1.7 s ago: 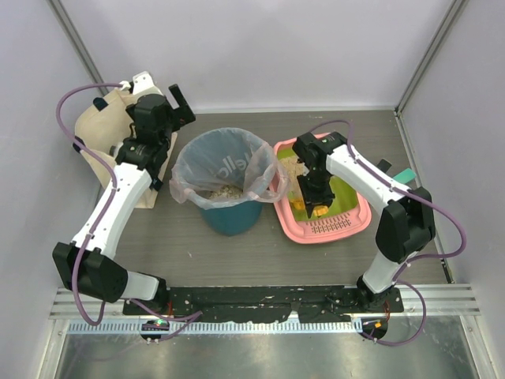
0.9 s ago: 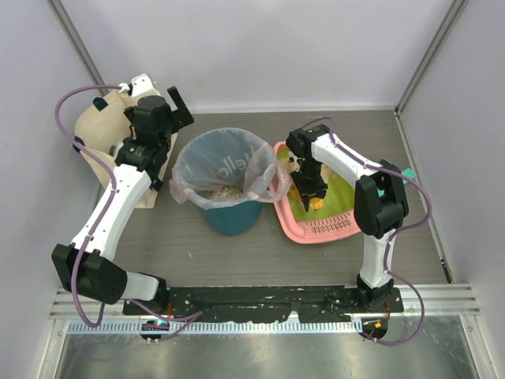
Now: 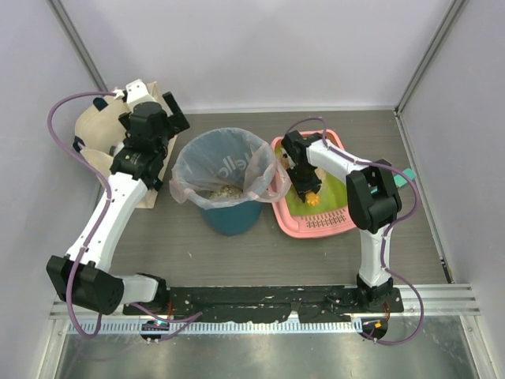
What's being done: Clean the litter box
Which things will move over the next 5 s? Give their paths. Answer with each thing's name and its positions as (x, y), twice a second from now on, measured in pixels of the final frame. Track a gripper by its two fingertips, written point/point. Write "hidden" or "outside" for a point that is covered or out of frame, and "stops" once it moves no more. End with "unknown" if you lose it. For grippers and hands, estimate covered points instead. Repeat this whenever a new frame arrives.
orange slotted litter scoop: (300, 180) (299, 178) (300, 177) (303, 180) (310, 185) (316, 190) (321, 193) (324, 190) (327, 180) stops
robot's left gripper: (150, 126)/(178, 112) (147, 129)/(175, 115) (148, 134)/(176, 120) (149, 137)/(178, 125) (151, 143)/(179, 130) (152, 144)/(180, 131) (152, 145)/(180, 132) (154, 149)/(181, 136) (155, 151)/(182, 137) (154, 152)/(181, 140) (150, 162)/(178, 150)
robot's right gripper: (305, 201)/(311, 199) (305, 197)/(311, 195) (304, 194)/(311, 192) (305, 192)/(311, 190) (313, 193)/(319, 191) (323, 203)/(329, 201) (325, 197)/(332, 194) (330, 205)/(336, 202) (332, 192)/(339, 191) stops

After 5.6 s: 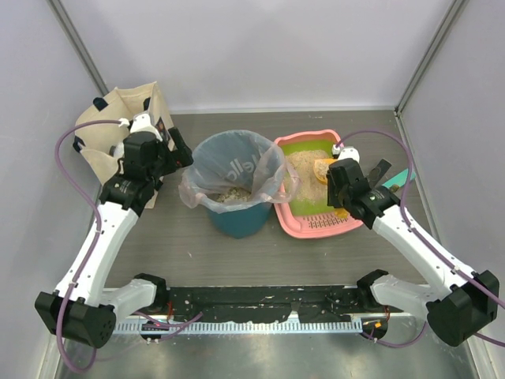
orange slotted litter scoop: (330, 183) (324, 188) (315, 193) (317, 190) (320, 190) (322, 190) (321, 188) (322, 185) (325, 178) (330, 156) (311, 119)
robot's left gripper: (161, 160)/(189, 150) (145, 145)/(176, 136) (154, 139)/(184, 132) (155, 143)/(184, 136) (154, 141)/(183, 135) (153, 141)/(183, 135) (153, 142)/(183, 136) (153, 142)/(183, 136) (153, 142)/(183, 136) (154, 142)/(183, 136) (161, 144)/(190, 139)
robot's right gripper: (331, 196)/(339, 195) (323, 203)/(330, 202) (316, 205)/(324, 204) (320, 201)/(327, 200) (322, 202)/(330, 201) (324, 202)/(332, 202) (324, 200)/(332, 200) (324, 199)/(331, 198) (327, 192)/(334, 191) (335, 177)/(343, 175) (318, 138)/(326, 134)

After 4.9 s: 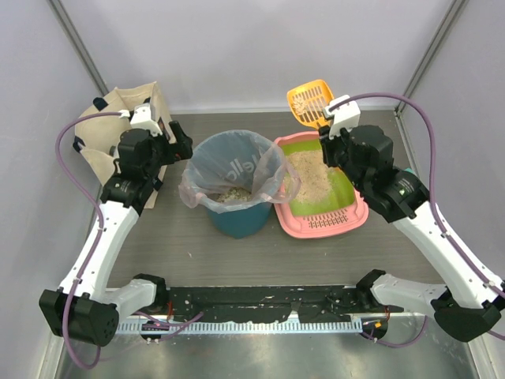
orange slotted litter scoop: (317, 117) (262, 137) (259, 151) (266, 151) (261, 165) (261, 164) (267, 143) (301, 119) (326, 153) (325, 184) (314, 190)
robot's left gripper: (161, 144)/(190, 139) (169, 145)/(196, 140) (183, 149)/(205, 145) (193, 149)/(204, 147) (200, 149)/(203, 149) (200, 150)/(203, 150) (200, 151)/(202, 151) (199, 152)/(201, 152) (192, 149)/(198, 149) (173, 144)/(198, 144) (174, 142)/(200, 144)
robot's right gripper: (321, 139)/(330, 135) (278, 152)/(284, 145) (274, 163)/(278, 156) (279, 163)/(282, 156) (276, 173)/(276, 168) (279, 169)/(278, 166) (283, 160)/(287, 154) (307, 141)/(315, 136) (328, 173)/(336, 171) (328, 198)/(336, 197) (315, 199)/(323, 197)

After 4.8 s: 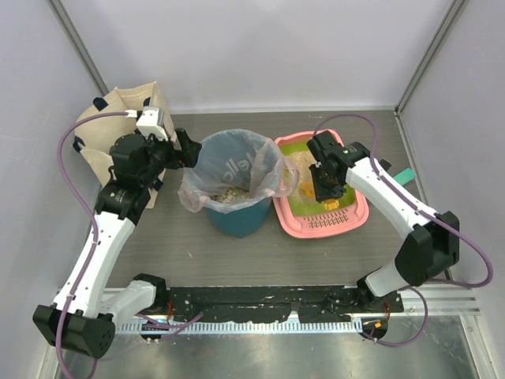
orange slotted litter scoop: (317, 192) (307, 186) (299, 182) (296, 181) (296, 181) (298, 180) (300, 179) (302, 175) (305, 176) (308, 183) (313, 185)
robot's right gripper: (320, 202)/(328, 201) (309, 200)/(316, 199) (302, 196)/(308, 195) (300, 196)/(306, 195) (299, 196)/(305, 195) (298, 194)/(305, 194) (300, 192)/(306, 192) (301, 190)/(308, 189) (304, 190)/(310, 189) (306, 199)/(313, 198) (316, 200)/(323, 200)

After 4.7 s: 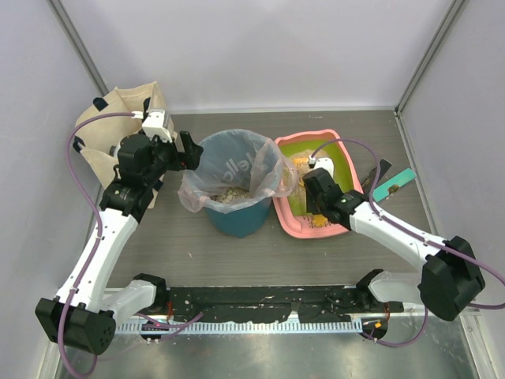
orange slotted litter scoop: (309, 188) (316, 182) (321, 183) (321, 191) (320, 194) (320, 193) (318, 191) (315, 188) (313, 186) (313, 189) (312, 191)
robot's right gripper: (310, 203)/(317, 202) (317, 199)/(324, 199) (322, 201)/(329, 201) (322, 199)/(330, 198) (326, 209)/(334, 208) (322, 208)/(329, 208) (319, 209)/(326, 208) (318, 200)/(325, 200) (312, 204)/(319, 204) (310, 205)/(317, 205) (311, 210)/(318, 210)

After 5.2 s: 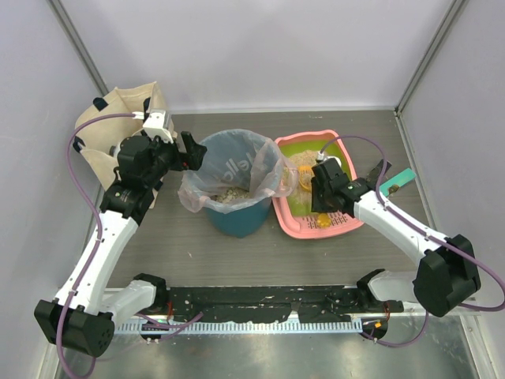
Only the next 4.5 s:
orange slotted litter scoop: (312, 192) (310, 192) (313, 186) (312, 188) (311, 188) (313, 188) (318, 189) (319, 185) (329, 156) (314, 135)
robot's left gripper: (180, 144)/(205, 147) (180, 144)/(205, 147) (180, 144)/(205, 147) (179, 144)/(206, 147) (179, 144)/(206, 147) (180, 145)/(207, 147) (180, 145)/(207, 147) (185, 148)/(211, 149) (185, 151)/(209, 152) (192, 154)/(206, 155)
robot's right gripper: (313, 208)/(320, 208) (313, 207)/(319, 207) (316, 203)/(323, 204) (315, 203)/(322, 203) (313, 204)/(320, 204) (314, 205)/(321, 205) (316, 204)/(323, 204) (320, 203)/(327, 202) (327, 180)/(334, 179) (320, 152)/(328, 150)

